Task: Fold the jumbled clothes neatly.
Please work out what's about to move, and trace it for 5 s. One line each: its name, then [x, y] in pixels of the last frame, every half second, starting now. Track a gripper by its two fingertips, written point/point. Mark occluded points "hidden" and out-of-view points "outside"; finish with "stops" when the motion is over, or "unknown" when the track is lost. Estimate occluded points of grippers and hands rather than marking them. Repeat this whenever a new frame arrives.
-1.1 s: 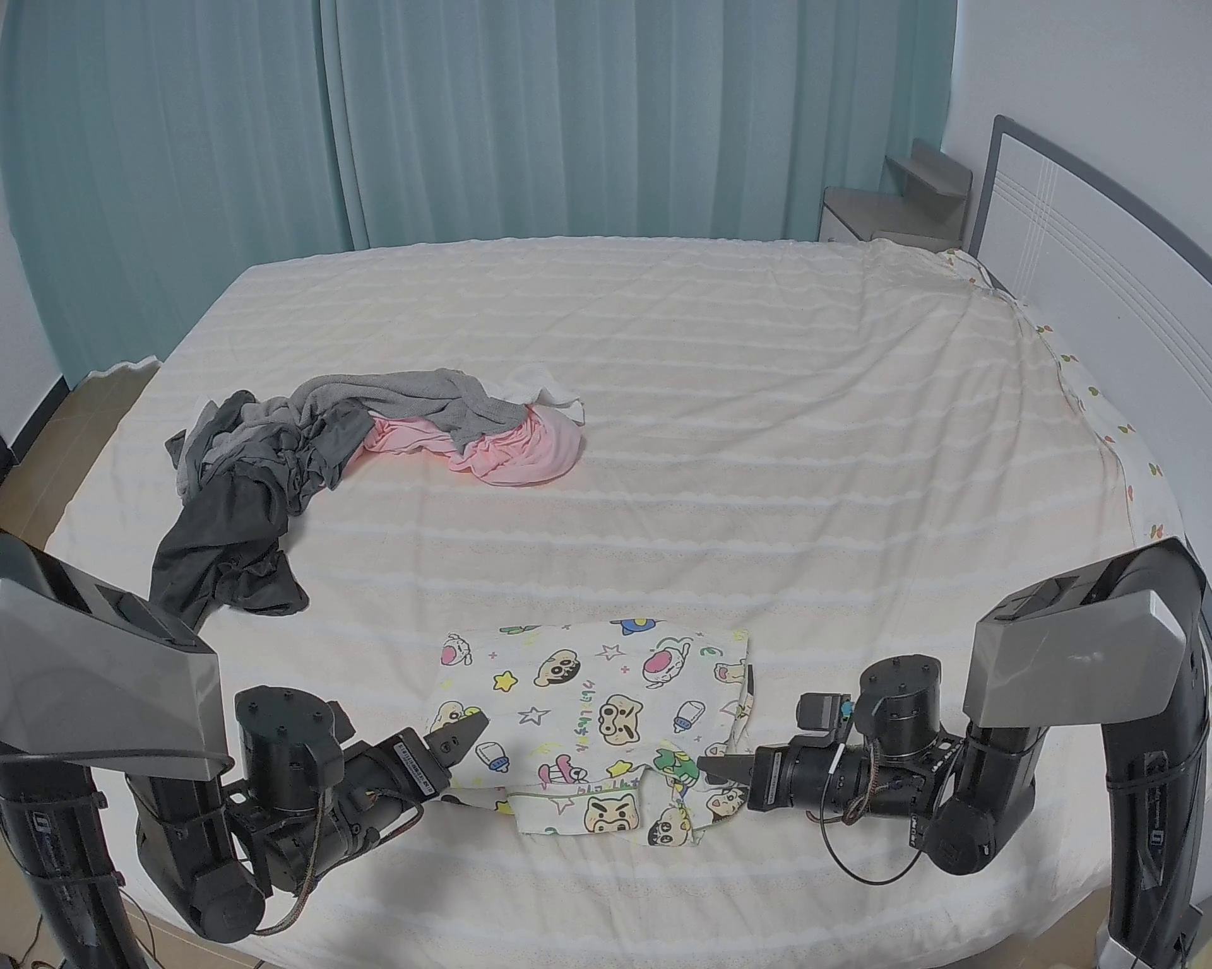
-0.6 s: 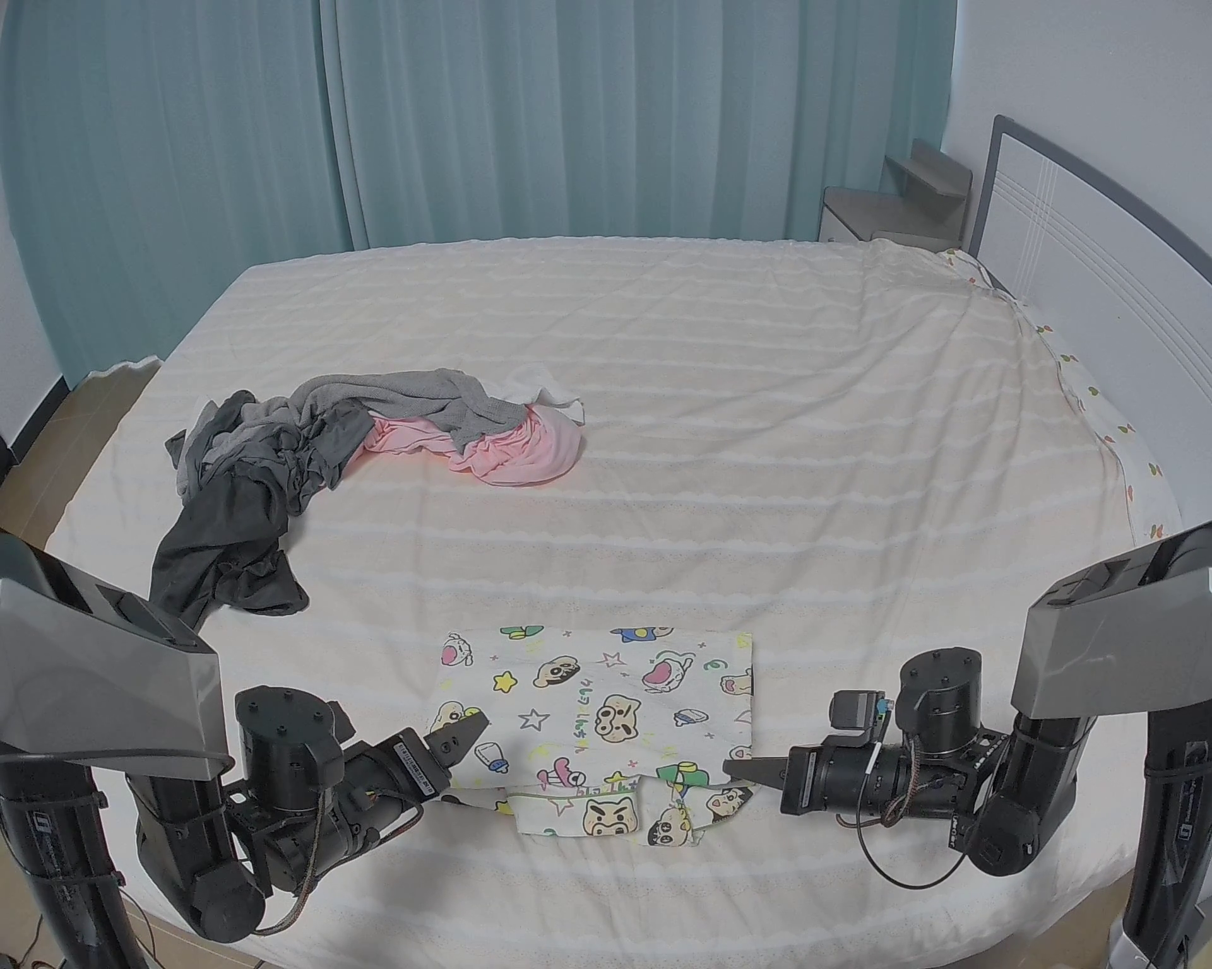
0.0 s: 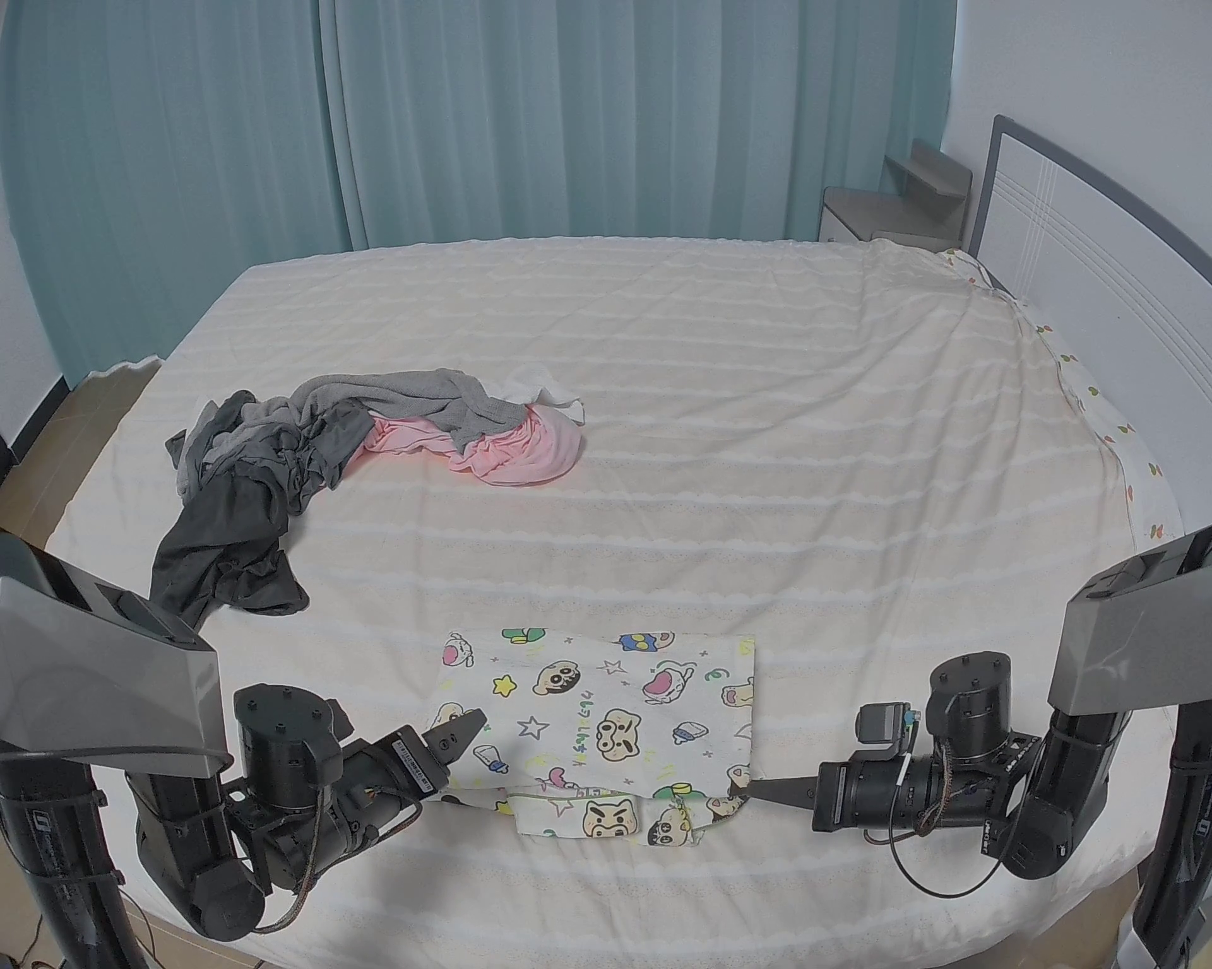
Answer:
robot's left gripper: [407, 752]/[475, 714] [406, 748]/[473, 709] [393, 709]/[460, 681] [403, 700]/[475, 682] [432, 712]/[502, 697] [451, 705]/[516, 680] [459, 712]/[519, 689] [485, 706]/[489, 704] [481, 694]/[486, 692] [476, 691]/[480, 689] [473, 689]/[478, 687]
robot's right gripper: [749, 781]/[751, 780] [755, 768]/[763, 768] [739, 724]/[791, 732] [729, 708]/[781, 719] [713, 703]/[766, 716] [688, 710]/[741, 719] [665, 710]/[715, 716] [686, 712]/[690, 713] [683, 712]/[686, 712] [678, 711]/[682, 711] [671, 713]/[675, 714]

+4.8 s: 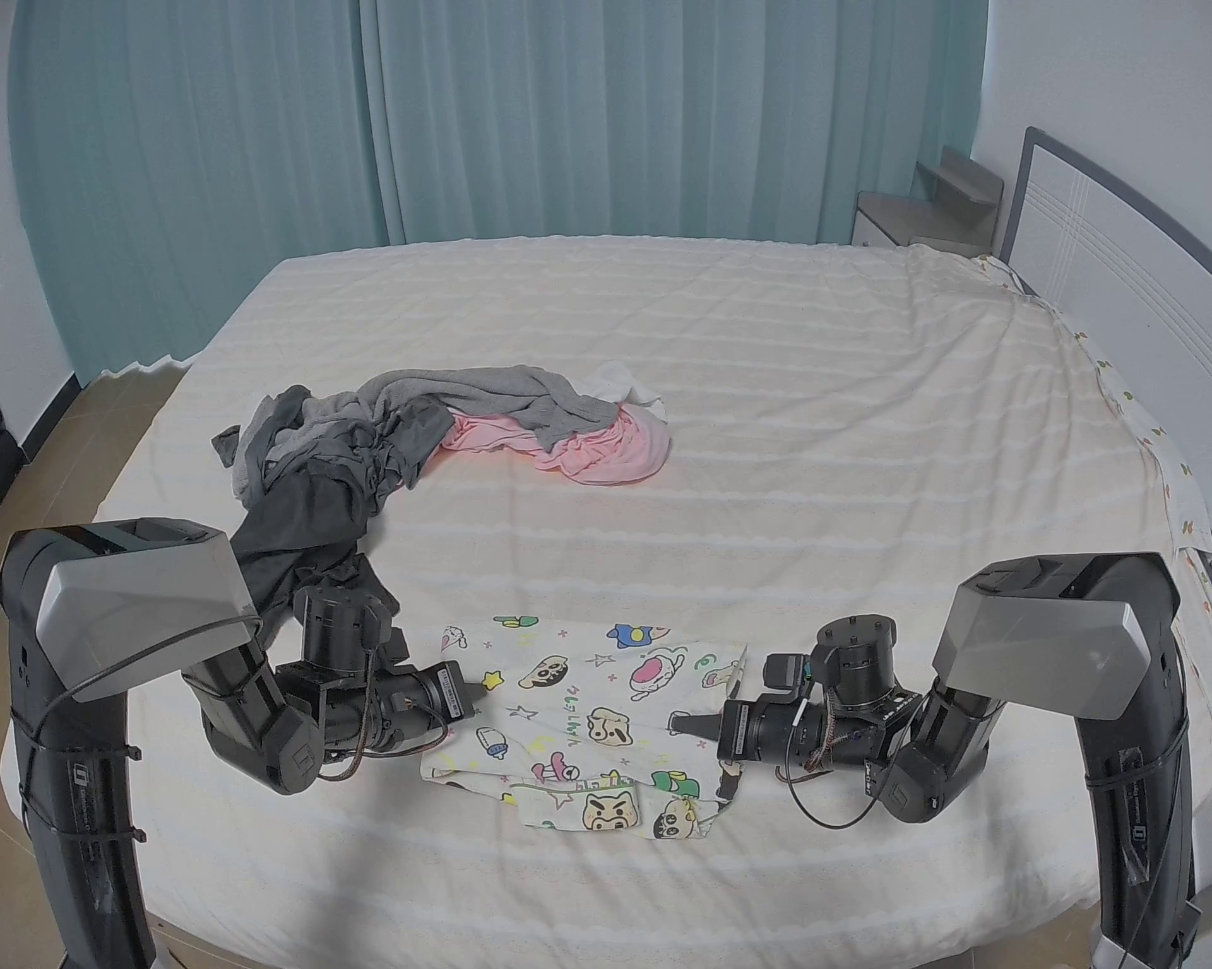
robot's left gripper: [473, 688]/[478, 686] [472, 691]/[476, 689] [470, 692]/[474, 690] [468, 705]/[473, 704] [465, 705]/[478, 700] [422, 704]/[487, 682] [362, 640]/[426, 612] [248, 595]/[308, 559] [120, 717]/[157, 718] [20, 780]/[84, 793] outside/[55, 798]
robot's right gripper: [674, 712]/[677, 713] [668, 712]/[671, 713] [664, 714]/[668, 714] [665, 714]/[669, 714] [664, 718]/[675, 719] [657, 707]/[714, 712] [738, 633]/[795, 647] [913, 565]/[965, 590] [1095, 645]/[1133, 652] [1153, 791]/[1206, 744] [1134, 819]/[1198, 765]

